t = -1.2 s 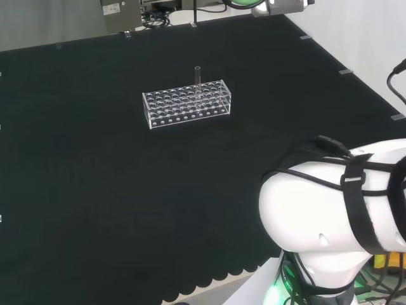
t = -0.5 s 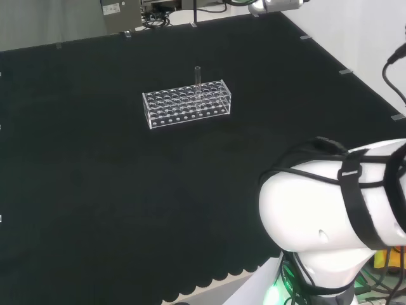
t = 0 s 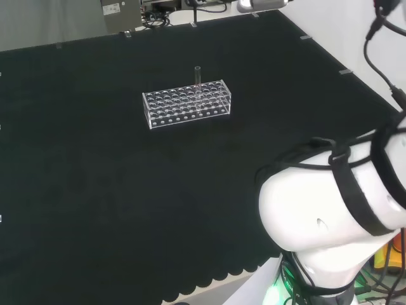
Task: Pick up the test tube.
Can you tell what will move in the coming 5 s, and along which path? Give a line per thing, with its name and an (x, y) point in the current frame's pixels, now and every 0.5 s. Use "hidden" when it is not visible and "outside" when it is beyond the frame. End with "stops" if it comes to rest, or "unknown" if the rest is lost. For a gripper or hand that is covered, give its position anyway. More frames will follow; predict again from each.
clear glass test tube: (199, 90) (199, 90) (199, 90) (199, 90) (199, 90) (199, 90) (199, 90) (198, 90) (198, 89) (198, 85) (200, 77)
robot's hand: outside outside (196, 17) (199, 38) (203, 51) (204, 62) (201, 72) (198, 78) (195, 78) (195, 74) (196, 64)

